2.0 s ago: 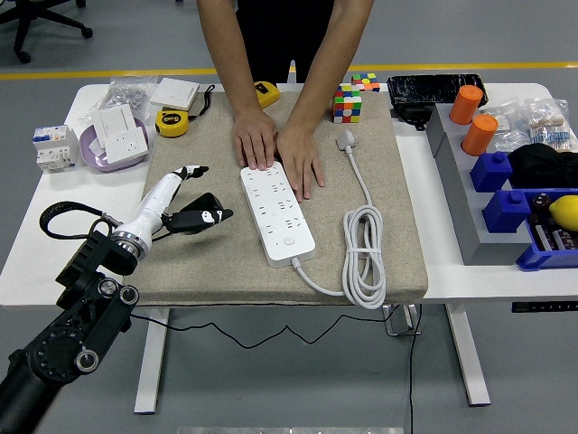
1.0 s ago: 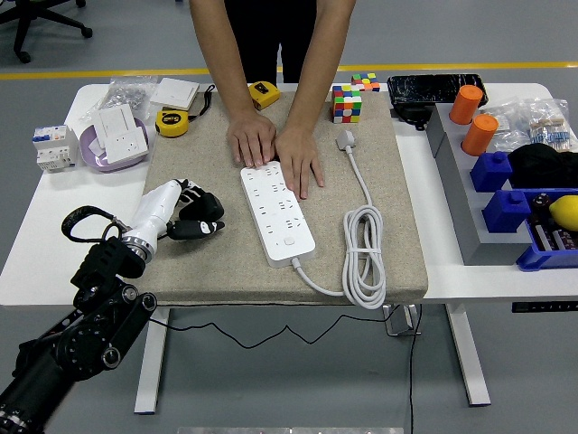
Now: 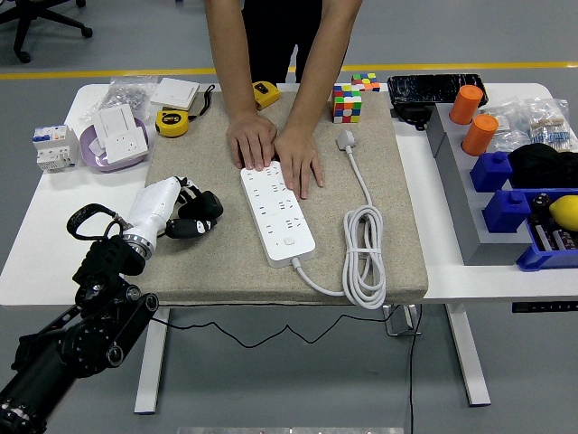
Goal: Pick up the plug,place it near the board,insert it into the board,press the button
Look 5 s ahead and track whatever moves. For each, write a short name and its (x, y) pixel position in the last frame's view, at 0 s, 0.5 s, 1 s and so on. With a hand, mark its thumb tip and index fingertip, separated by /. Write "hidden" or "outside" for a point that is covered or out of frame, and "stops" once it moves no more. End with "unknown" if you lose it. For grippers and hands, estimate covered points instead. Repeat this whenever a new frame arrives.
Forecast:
black power adapter plug: (201, 209) (216, 195) (250, 187) (263, 204) (253, 204) (247, 205) (247, 204) (247, 205) (246, 207) (246, 211) (245, 212)
white and black robot hand: (215, 222)/(201, 195) (232, 209)/(216, 182) (264, 203)/(252, 171) (274, 220)/(267, 187) (265, 220)/(258, 187) (259, 220)/(252, 188) (259, 219)/(253, 188) (258, 220)/(253, 189) (258, 223)/(253, 190) (259, 226)/(253, 194) (260, 226)/(257, 194)

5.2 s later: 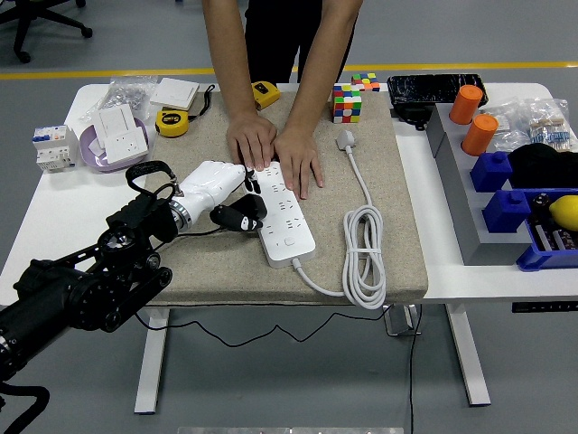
white and black robot hand: (261, 224)/(259, 192) (267, 216)/(265, 181) (282, 180)/(271, 143) (268, 143)/(250, 116) (264, 192)/(246, 166) (275, 230)/(256, 198) (288, 235)/(270, 199) (301, 240)/(284, 202) (311, 245)/(295, 205) (329, 245)/(314, 203) (351, 248)/(341, 204)

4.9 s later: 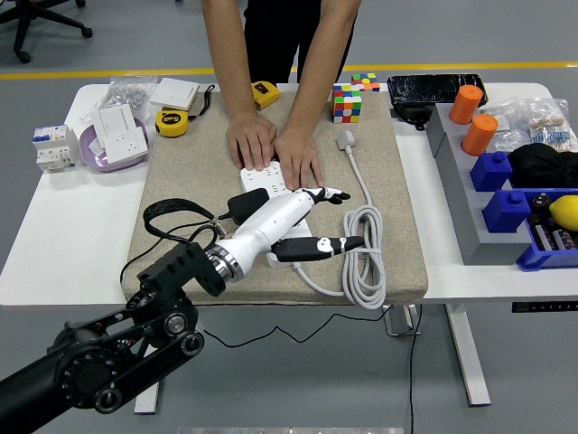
white and black robot hand: (363, 241)/(350, 196) (311, 263)/(316, 225) (283, 266)/(300, 235) (278, 267)/(296, 235) (278, 264)/(296, 235) (274, 263)/(291, 239) (275, 260)/(292, 238) (278, 251)/(296, 228) (331, 167)/(337, 137) (323, 162)/(312, 109) (284, 256)/(301, 218)

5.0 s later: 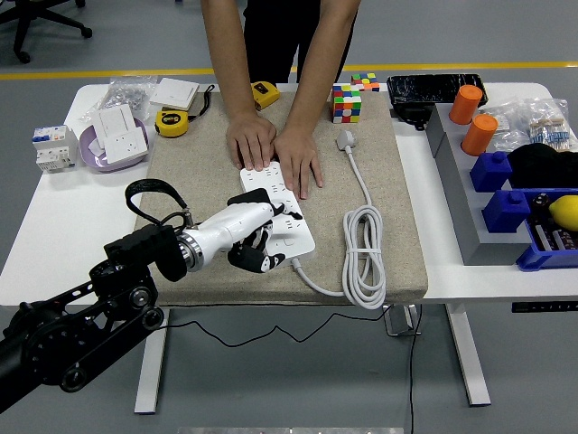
white and black robot hand: (284, 256)/(301, 218) (279, 270)/(299, 244) (275, 265)/(293, 236) (276, 263)/(294, 241) (274, 260)/(289, 241) (274, 257)/(289, 238) (273, 259)/(288, 239) (276, 260)/(292, 238) (273, 263)/(290, 240) (276, 257)/(294, 235) (297, 214)/(307, 189)

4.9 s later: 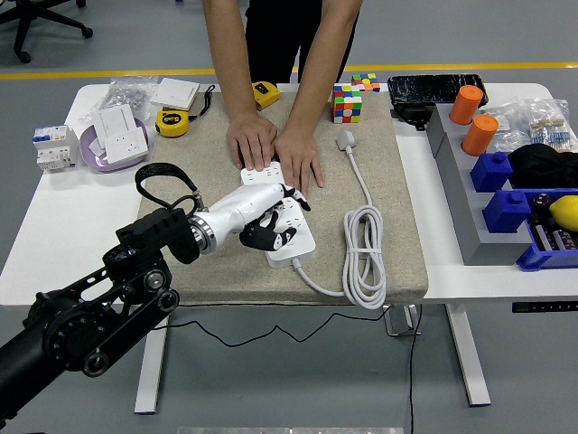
black power adapter plug: (250, 206) (250, 206) (250, 206) (250, 206) (249, 205) (249, 207) (247, 199) (218, 178) (211, 200) (214, 209) (210, 213)
white and black robot hand: (294, 230)/(309, 210) (300, 172)/(291, 129) (280, 192)/(261, 146) (266, 214)/(258, 177) (264, 217)/(257, 186) (263, 219)/(257, 190) (259, 210)/(254, 181) (232, 188)/(223, 160) (225, 211)/(217, 183) (230, 216)/(222, 186) (236, 194)/(220, 157)
human hand on the left: (273, 151)/(267, 165) (273, 151)/(267, 165) (273, 151)/(267, 165) (273, 151)/(267, 165) (273, 151)/(267, 165) (273, 151)/(267, 165) (273, 151)/(267, 165) (273, 151)/(267, 165) (273, 151)/(267, 165) (268, 134)/(263, 147) (250, 68)/(245, 76)
human hand on the right: (276, 156)/(290, 188) (276, 156)/(290, 188) (276, 156)/(290, 188) (276, 156)/(290, 188) (276, 156)/(290, 188) (276, 156)/(290, 188) (276, 156)/(290, 188) (276, 156)/(290, 188) (276, 156)/(290, 187) (279, 132)/(290, 160) (292, 35)/(288, 56)

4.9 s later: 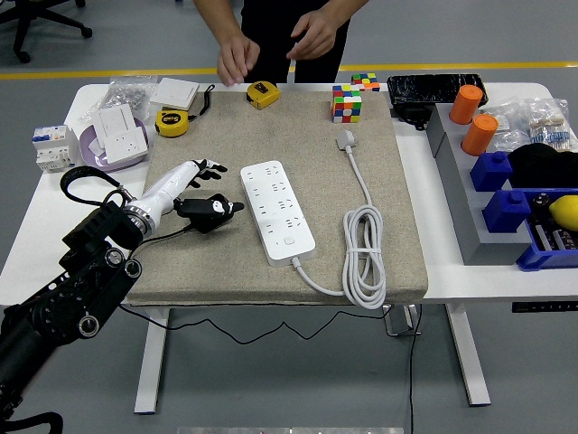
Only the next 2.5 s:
white and black robot hand: (243, 206)/(227, 169) (206, 145)/(193, 107) (156, 134)/(167, 122) (171, 142)/(186, 150) (194, 170)/(195, 167) (206, 190)/(197, 175)

